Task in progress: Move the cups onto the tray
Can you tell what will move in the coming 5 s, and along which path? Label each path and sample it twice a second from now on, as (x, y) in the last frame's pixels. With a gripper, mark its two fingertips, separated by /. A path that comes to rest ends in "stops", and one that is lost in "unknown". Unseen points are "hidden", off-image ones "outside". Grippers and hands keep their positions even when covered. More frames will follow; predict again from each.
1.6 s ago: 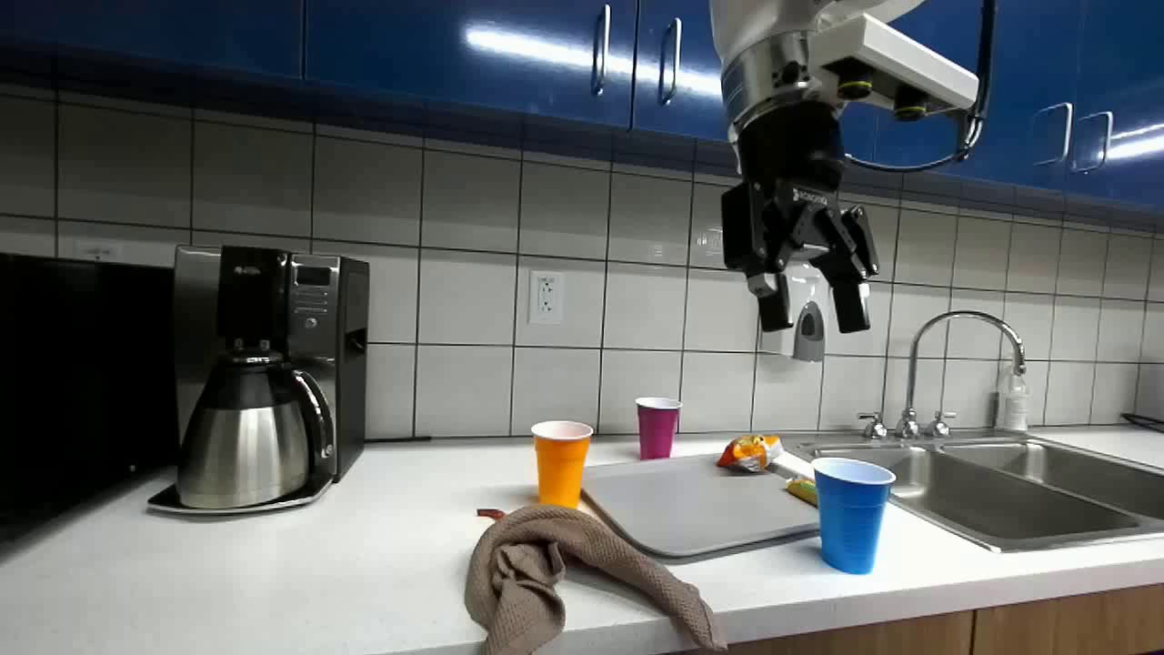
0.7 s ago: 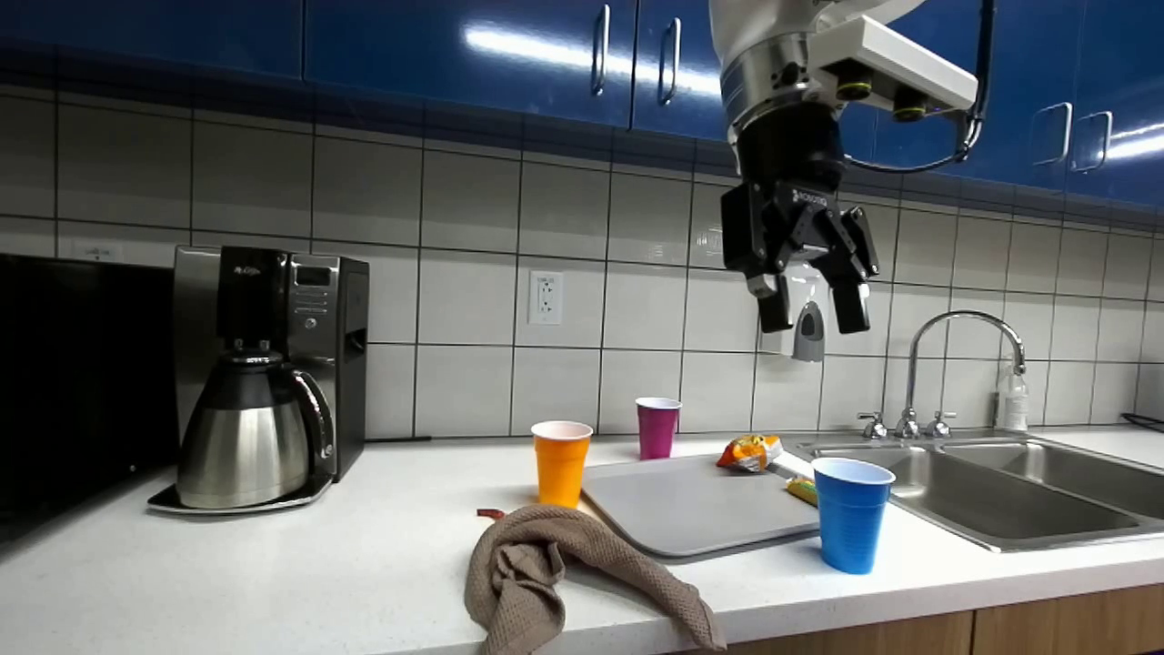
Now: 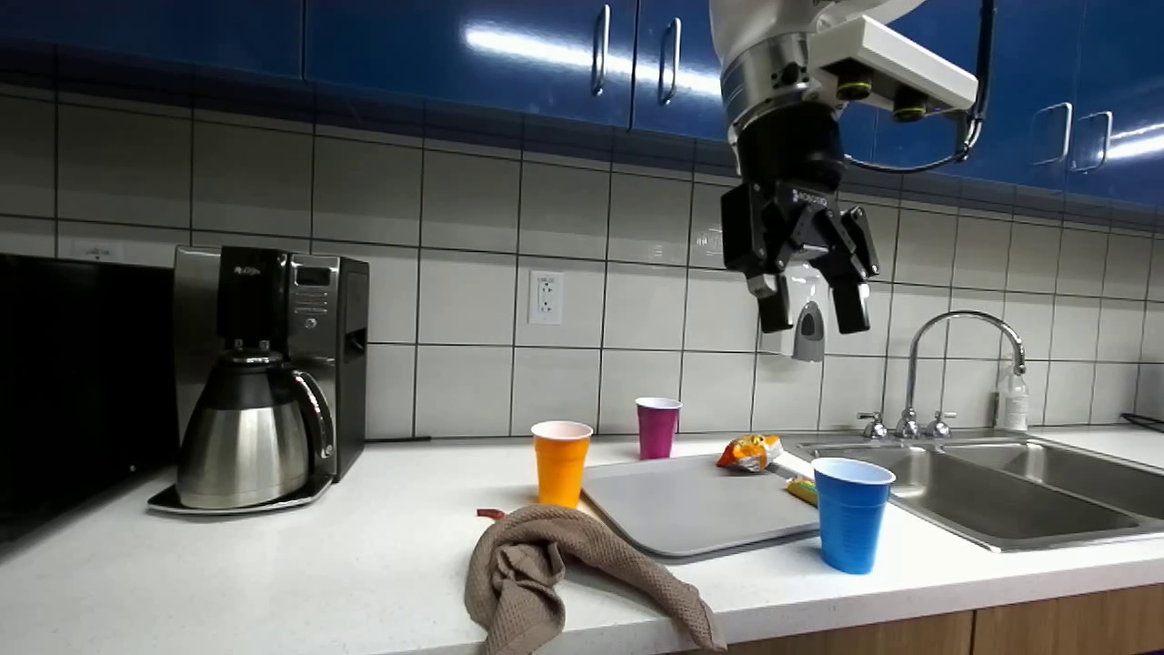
gripper: (848, 332)/(783, 331) (848, 332)/(784, 331) (854, 334)/(797, 336) (840, 356)/(788, 360) (823, 385)/(771, 390) (830, 407)/(778, 413) (833, 428)/(780, 436) (841, 447)/(787, 458) (844, 465)/(790, 478) (847, 477)/(792, 492) (841, 487)/(802, 497)

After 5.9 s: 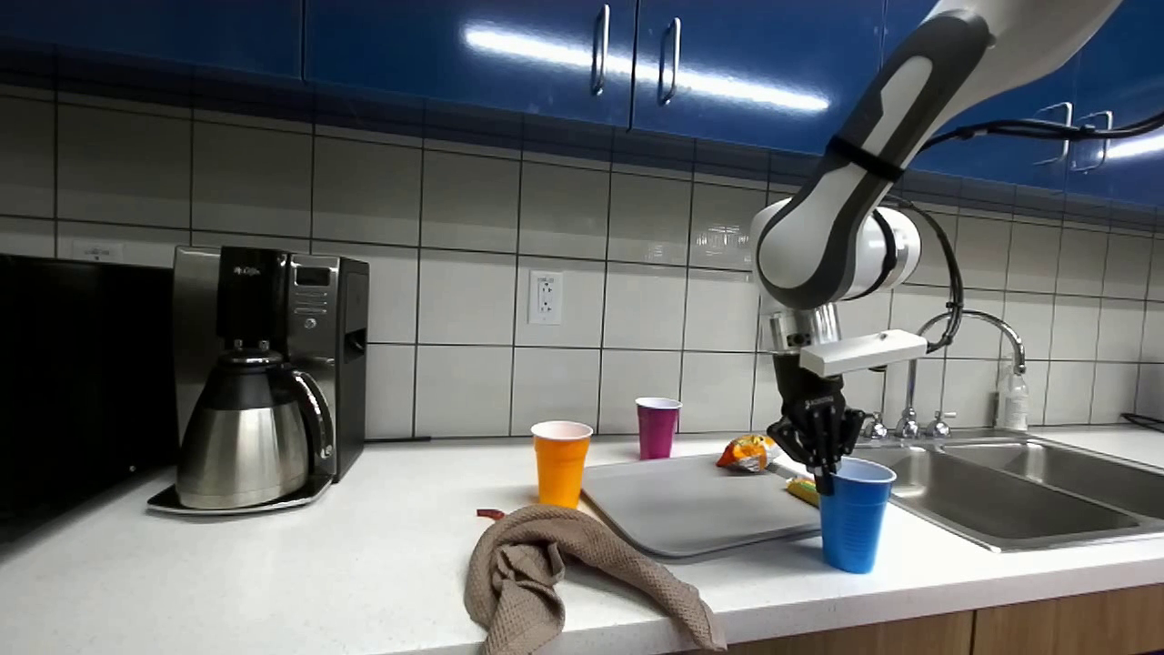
blue plastic cup: (853, 515) (854, 498) (837, 464) (824, 464) (811, 464) (798, 464) (794, 471) stops
gripper: (829, 491)/(827, 492) (831, 475)/(829, 476) (814, 443)/(812, 444) (798, 431)/(795, 432) (780, 438)/(778, 439) (777, 447)/(775, 447) (778, 451)/(775, 452) (791, 445)/(760, 453) (785, 409)/(736, 422) (764, 388)/(716, 400) (761, 388)/(712, 400)

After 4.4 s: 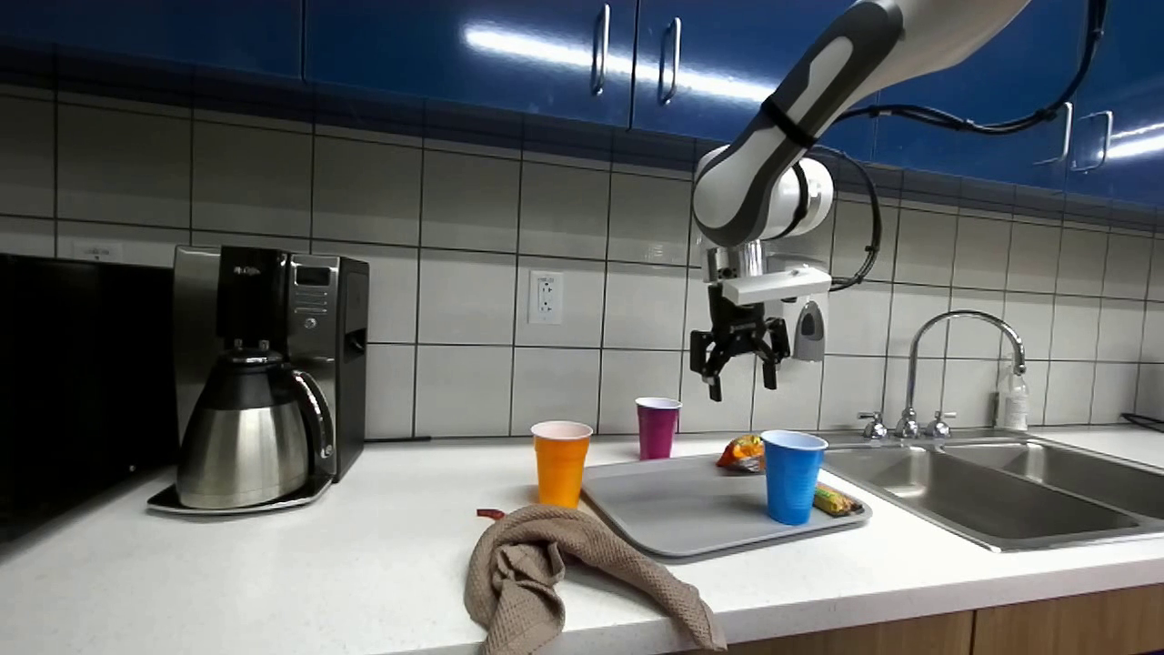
gripper: (767, 388)/(719, 400) (761, 388)/(712, 400) (761, 388)/(712, 400) (758, 391)/(709, 403) (728, 402)/(680, 412) (689, 406)/(641, 413) (649, 402)/(601, 408) (628, 410)/(579, 415) (614, 424)/(565, 429) (609, 439)/(559, 445) (595, 444)/(563, 448)

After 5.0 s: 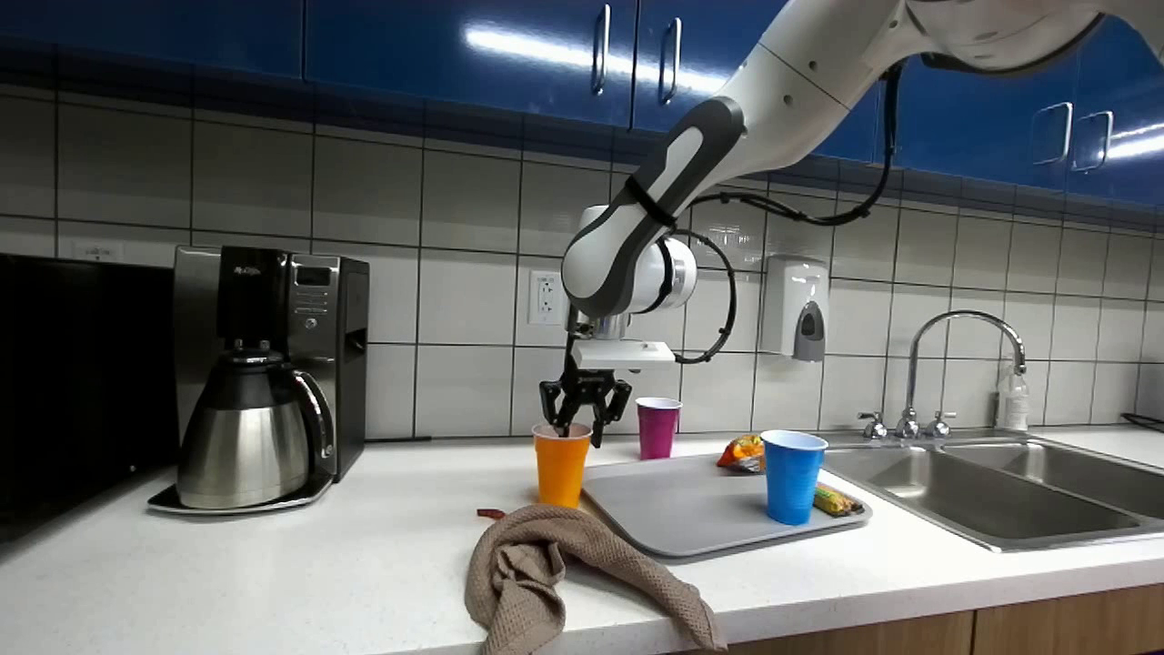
orange plastic cup: (560, 464) (553, 462) (545, 453) (548, 440) (572, 425) (602, 434) (628, 445) (634, 453) (638, 460) stops
gripper: (595, 444)/(563, 448) (579, 447)/(576, 447) (567, 441)/(565, 442) (571, 424)/(569, 424) (596, 408)/(594, 408) (627, 417)/(625, 417) (654, 429)/(652, 429) (661, 438)/(659, 438) (661, 442)/(659, 442) (661, 447)/(659, 447) (675, 446)/(646, 446)

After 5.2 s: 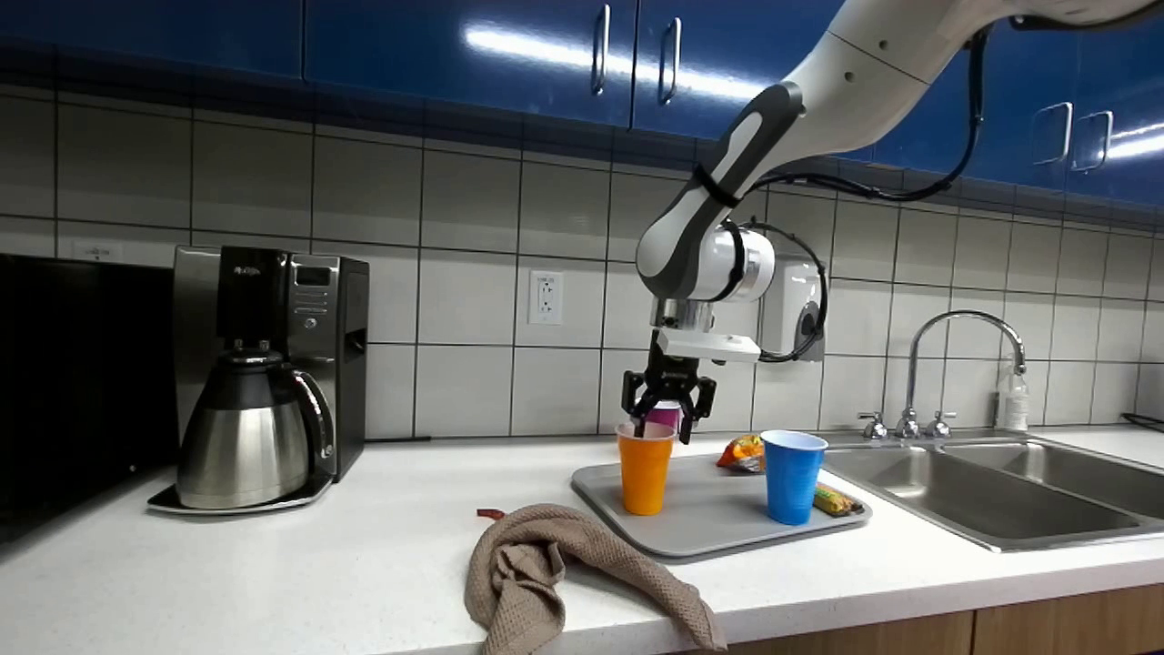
gripper: (681, 441)/(641, 441) (692, 417)/(643, 417) (700, 405)/(652, 404) (706, 402)/(658, 402) (706, 409)/(659, 408) (709, 406)/(663, 402) (708, 405)/(663, 399) (705, 418)/(661, 412) (690, 422)/(669, 418) (677, 419)/(675, 419) (673, 419)/(671, 418)

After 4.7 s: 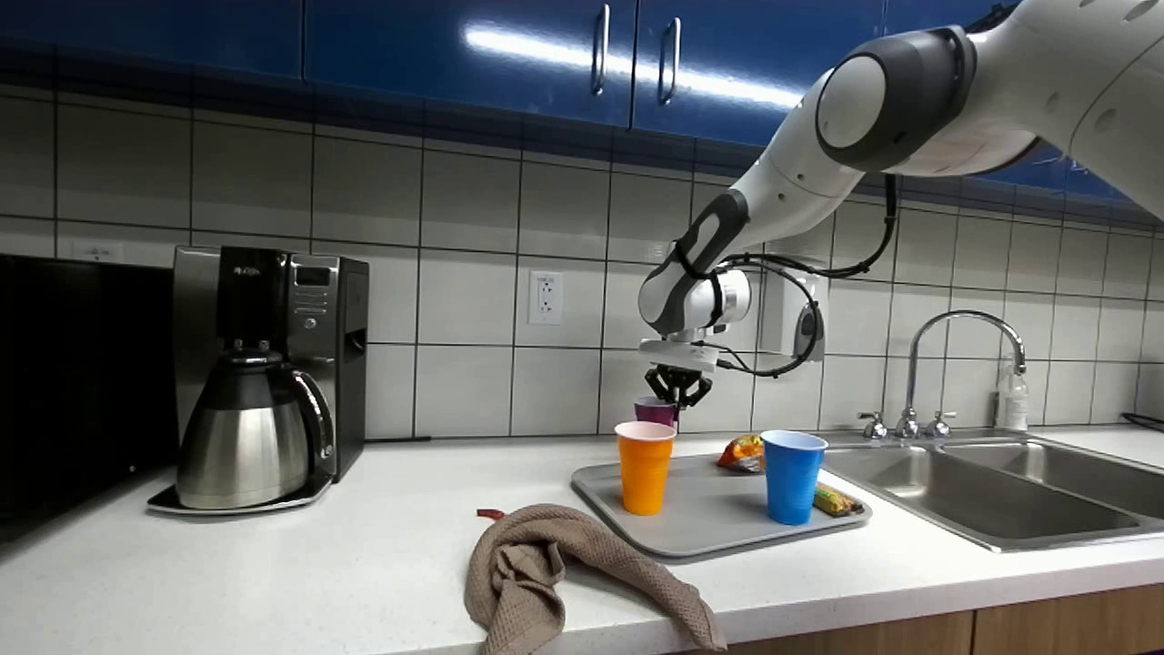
purple plastic cup: (655, 429) (649, 423) (644, 415) (651, 409) (665, 418) (679, 432) (693, 446) stops
gripper: (677, 419)/(675, 419) (669, 418)/(667, 417) (665, 406)/(663, 406) (673, 399)/(671, 398) (688, 406)/(686, 405) (704, 420)/(701, 420) (719, 435)/(717, 435) (738, 431)/(709, 429) (755, 395)/(704, 394) (758, 390)/(704, 391) (762, 382)/(707, 385)

